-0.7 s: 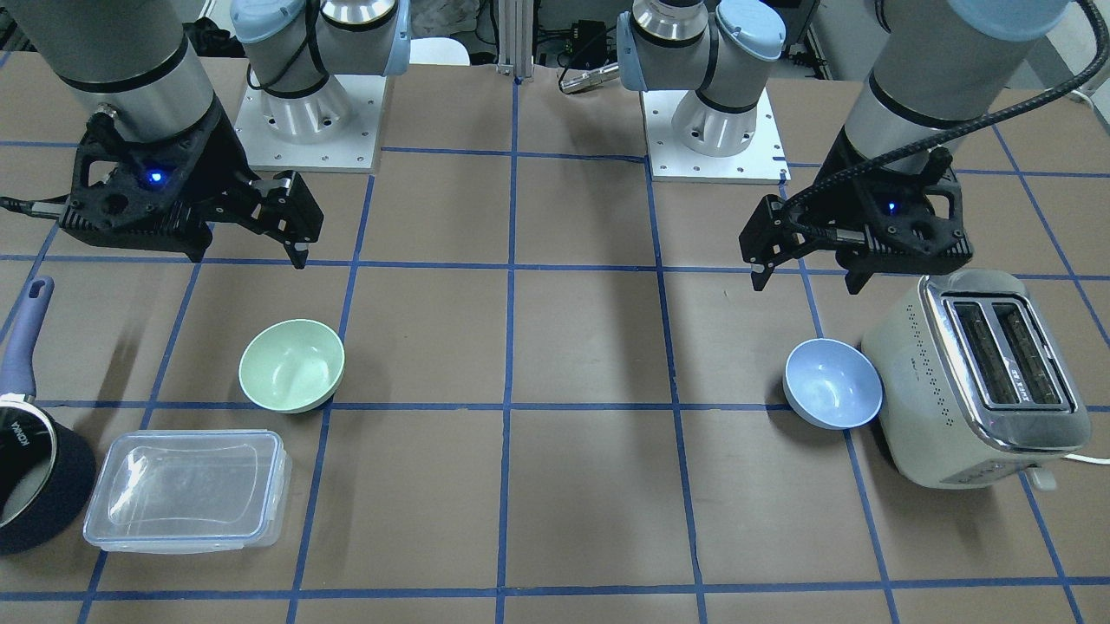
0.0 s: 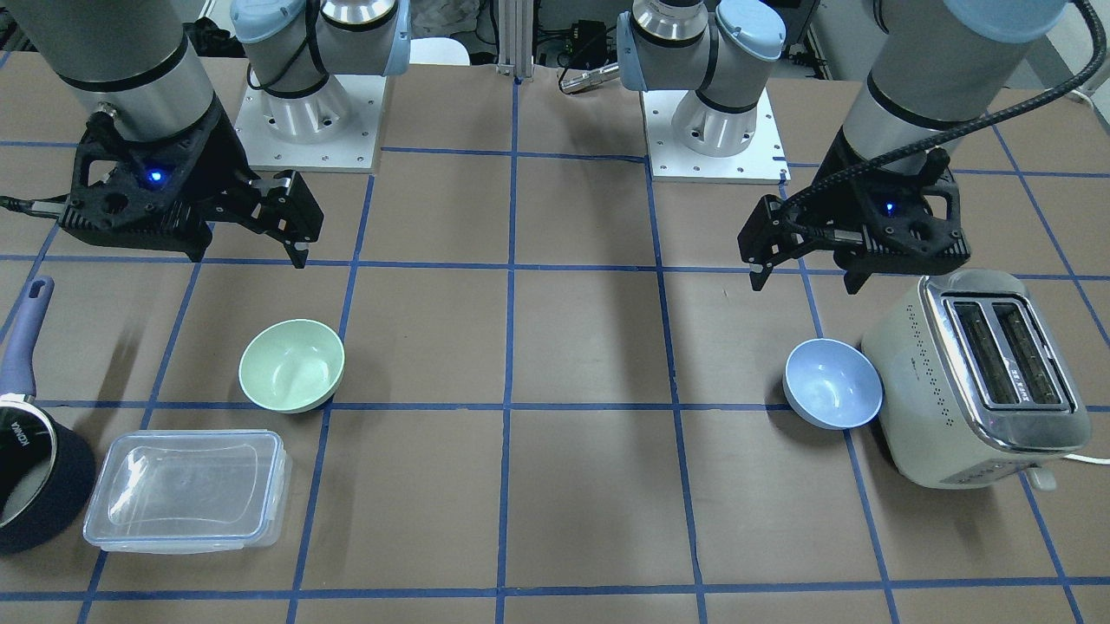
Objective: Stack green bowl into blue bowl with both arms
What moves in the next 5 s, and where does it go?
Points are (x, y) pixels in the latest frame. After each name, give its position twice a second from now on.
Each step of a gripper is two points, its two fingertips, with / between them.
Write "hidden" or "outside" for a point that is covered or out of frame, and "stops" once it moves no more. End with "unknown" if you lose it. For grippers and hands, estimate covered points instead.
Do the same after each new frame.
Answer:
blue bowl: (832, 383) (832, 383) (832, 383) (832, 383) (832, 383) (832, 383) (832, 382) (831, 381) (830, 379) (764, 376) (631, 373)
robot's left gripper: (839, 288)/(754, 284) (837, 284)/(752, 280) (837, 284)/(752, 281) (836, 283)/(752, 279) (821, 288)/(747, 284) (809, 333)/(746, 332) (794, 364)/(735, 364) (788, 366)/(751, 367) (779, 375)/(775, 376) (741, 374)/(737, 375) (591, 374)/(588, 374)
robot's right gripper: (300, 260)/(207, 255) (299, 260)/(207, 255) (300, 261)/(207, 255) (299, 261)/(206, 255) (301, 261)/(208, 255) (301, 260)/(208, 255) (301, 261)/(209, 255) (300, 261)/(208, 256) (282, 267)/(191, 263) (231, 304)/(151, 301) (252, 336)/(184, 333)

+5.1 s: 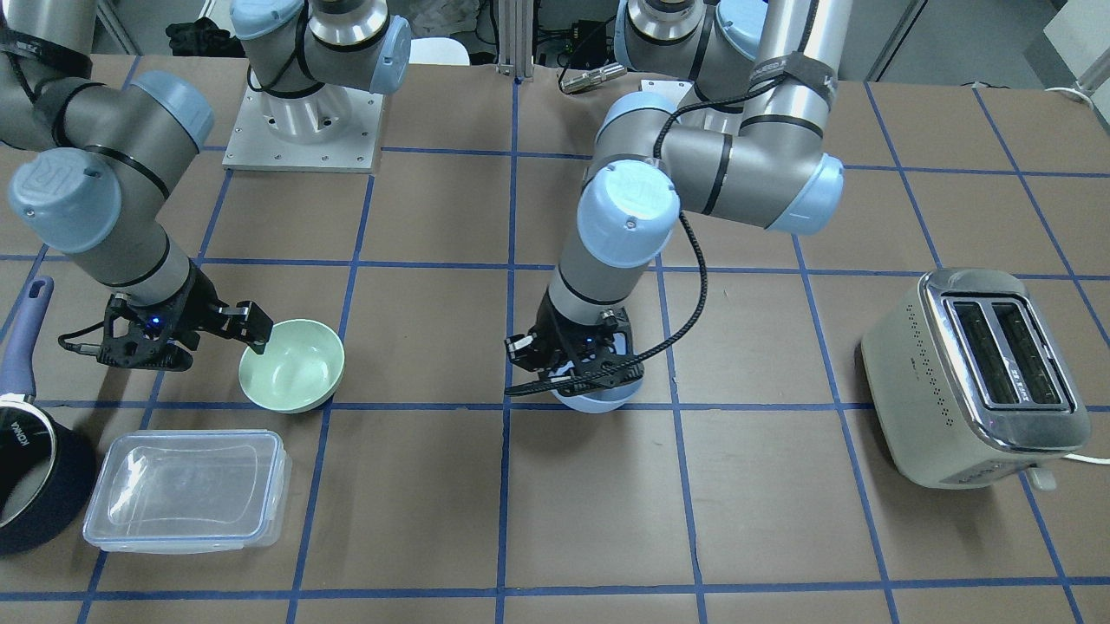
green bowl: (291, 366) (291, 366) (291, 363) (295, 361) (351, 364) (432, 363) (478, 368) (498, 375) (501, 378) stops
blue bowl: (595, 373) (542, 373) (520, 381) (506, 390) stops
robot's left gripper: (553, 373)/(550, 373) (486, 374)/(483, 374) (481, 385)/(461, 390) (564, 375)/(498, 386) (773, 337)/(693, 340) (833, 272)/(747, 271) (843, 248)/(754, 246) (841, 258)/(755, 257) (836, 264)/(752, 264) stops
robot's right gripper: (261, 345)/(196, 342) (270, 359)/(226, 356) (255, 361)/(250, 361) (252, 360)/(249, 360) (290, 361)/(287, 361) (393, 363)/(389, 363) (449, 367)/(446, 367) (453, 373)/(449, 373) (465, 378)/(428, 376) (427, 333)/(369, 329) (402, 262)/(315, 254)

